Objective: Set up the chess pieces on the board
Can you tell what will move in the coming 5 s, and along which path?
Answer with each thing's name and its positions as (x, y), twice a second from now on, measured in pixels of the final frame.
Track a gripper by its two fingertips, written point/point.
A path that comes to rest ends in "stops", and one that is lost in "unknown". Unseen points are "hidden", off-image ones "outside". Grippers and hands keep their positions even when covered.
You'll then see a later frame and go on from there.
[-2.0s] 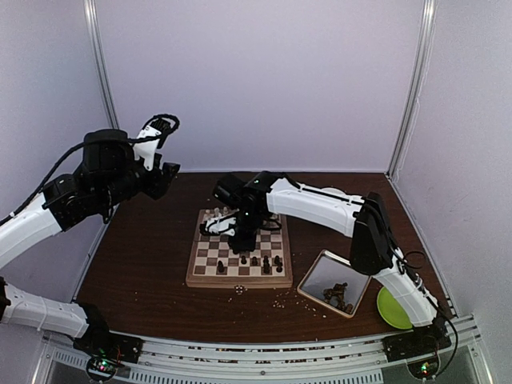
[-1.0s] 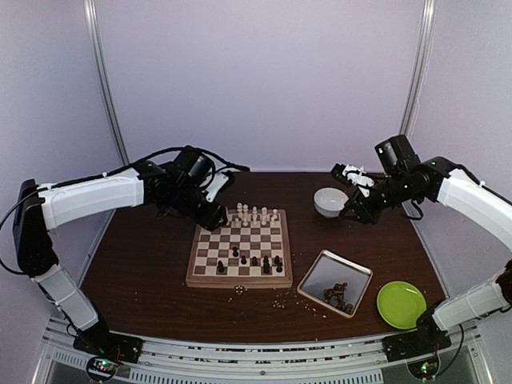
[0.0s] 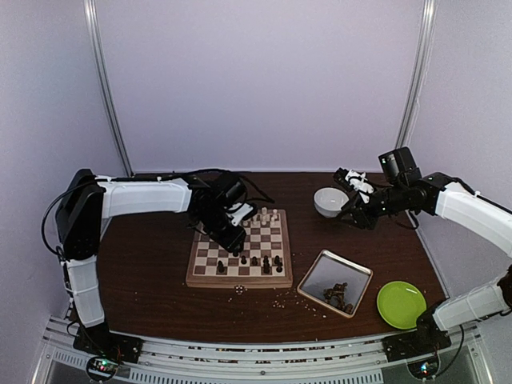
dark chess rook: (235, 251) (235, 251) (221, 250) (196, 261) (198, 267) stops
left gripper: (233, 253)/(241, 250) (233, 252)/(238, 250) (219, 251)/(224, 249) (194, 262)/(200, 260) (196, 268)/(202, 266) (196, 269)/(202, 266) (200, 257)/(209, 253) (232, 246)/(240, 241) (295, 277)/(305, 274) (320, 296)/(330, 292) (322, 296)/(331, 292)
right gripper: (340, 222)/(337, 215) (340, 222)/(337, 215) (339, 223)/(336, 216) (337, 225)/(334, 219) (336, 227)/(334, 221) (336, 228)/(334, 223) (338, 230)/(336, 225) (343, 241)/(340, 235) (348, 264)/(344, 259) (353, 272)/(348, 266) (355, 274)/(350, 269)

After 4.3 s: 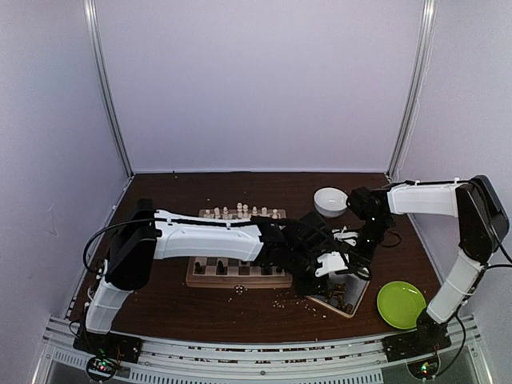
tall dark chess piece: (329, 294) (329, 294) (329, 294) (328, 293) (325, 284) (317, 268) (313, 252) (315, 240) (321, 232) (329, 220) (335, 207)
dark chess piece: (328, 292) hidden hidden (326, 292) (325, 286) (318, 270) (313, 255) (314, 243) (321, 235) (329, 222) (334, 209)
left gripper: (319, 296)/(330, 292) (322, 296)/(331, 292) (324, 296)/(332, 292) (323, 293)/(329, 290) (322, 282)/(327, 280) (315, 264)/(320, 262) (312, 247)/(317, 243) (316, 235)/(320, 232) (321, 226)/(324, 223) (328, 212)/(330, 209) (334, 198)/(335, 195)
right gripper: (352, 271)/(347, 266) (354, 273)/(349, 268) (357, 275)/(351, 270) (355, 275)/(350, 270) (352, 275)/(347, 270) (353, 259)/(349, 255) (352, 249)/(347, 244) (348, 246)/(342, 241) (350, 235)/(345, 230) (350, 228)/(350, 218) (341, 223)/(344, 207)

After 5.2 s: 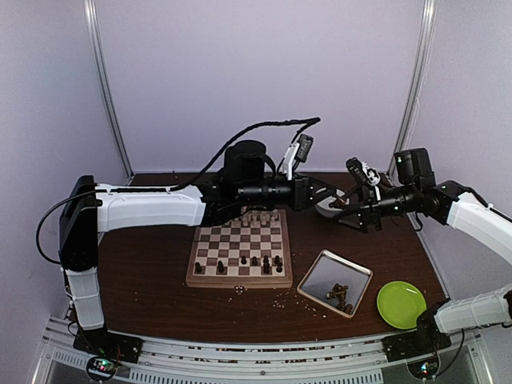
tall dark chess piece: (338, 202) (335, 194) (332, 203) (333, 219) (328, 241) (313, 232) (287, 228) (262, 249) (242, 267) stops
dark chess piece: (337, 205) (336, 198) (333, 209) (335, 223) (333, 251) (327, 258) stops
left gripper: (336, 193)/(336, 190) (334, 188)/(334, 184) (334, 197)/(334, 194) (333, 215)/(334, 212) (327, 238)/(328, 235) (310, 229)/(312, 226) (284, 224)/(288, 222) (260, 246)/(265, 244) (239, 264)/(245, 262) stops
right gripper: (335, 220)/(338, 202) (329, 206)/(331, 199) (327, 212)/(329, 207) (329, 228)/(330, 223) (341, 267)/(341, 260) (351, 273)/(349, 267) (350, 256)/(346, 252) stops

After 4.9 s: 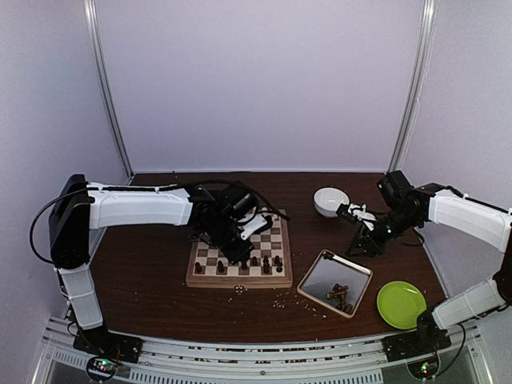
dark chess pawn: (343, 288) (343, 288) (343, 288) (343, 288) (343, 288) (341, 288) (337, 287) (334, 286) (334, 275) (328, 245) (269, 225)
left gripper: (242, 261)/(246, 259) (240, 264)/(246, 263) (240, 266)/(246, 264) (239, 263)/(249, 260) (259, 225)/(266, 219) (281, 232)/(286, 226) (282, 234)/(288, 228) (283, 234)/(289, 229) (284, 245)/(289, 239) (266, 219)/(272, 214) (195, 184)/(200, 178)
right gripper: (349, 257)/(345, 254) (348, 257)/(344, 254) (348, 258)/(344, 254) (348, 258)/(344, 255) (345, 275)/(342, 270) (342, 289)/(338, 284) (338, 287)/(335, 283) (334, 285)/(331, 281) (335, 274)/(333, 271) (328, 246)/(326, 243) (269, 226)/(268, 223)

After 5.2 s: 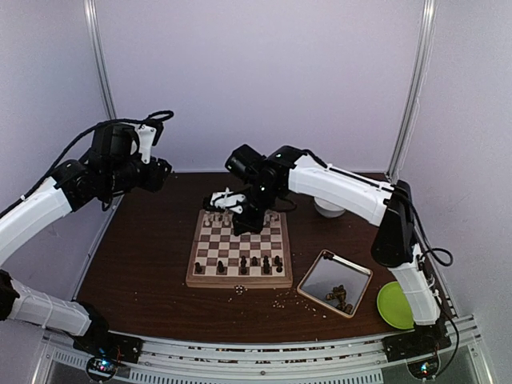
dark chess pawn: (236, 234) (234, 247) (232, 259) stops
left gripper: (167, 173)/(170, 167) (168, 174)/(171, 168) (169, 175)/(172, 170) (170, 175)/(173, 170) (171, 175)/(174, 170) (183, 186)/(187, 180) (223, 217)/(229, 211) (253, 232)/(260, 226) (269, 236)/(276, 230) stops
right gripper: (235, 235)/(237, 232) (233, 247)/(236, 245) (230, 258)/(234, 256) (230, 259)/(235, 257) (229, 256)/(234, 254) (253, 249)/(257, 245) (334, 256)/(331, 251) (335, 258)/(332, 253) (330, 258)/(327, 252) (339, 272)/(336, 267) (344, 285)/(339, 280)

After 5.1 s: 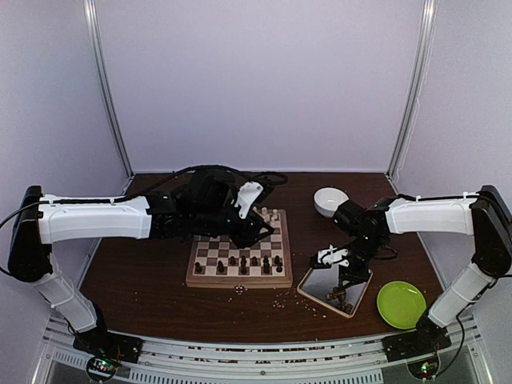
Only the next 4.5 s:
dark chess piece: (338, 291) (339, 291) (339, 290) (336, 284) (326, 267) (315, 251) (312, 247) (312, 247) (284, 235) (250, 221)
left gripper: (266, 234)/(274, 229) (266, 234)/(274, 229) (266, 235)/(273, 230) (270, 238)/(277, 233) (283, 245)/(289, 241) (295, 253)/(301, 248) (306, 250)/(310, 245) (309, 248)/(312, 245) (283, 235)/(286, 232) (249, 220)/(253, 217)
right gripper: (344, 288)/(338, 284) (343, 291)/(337, 287) (343, 290)/(338, 287) (339, 284)/(335, 281) (329, 270)/(326, 267) (319, 256)/(316, 252) (315, 254)/(313, 250) (315, 254)/(313, 248) (323, 263)/(321, 256) (332, 274)/(331, 267)

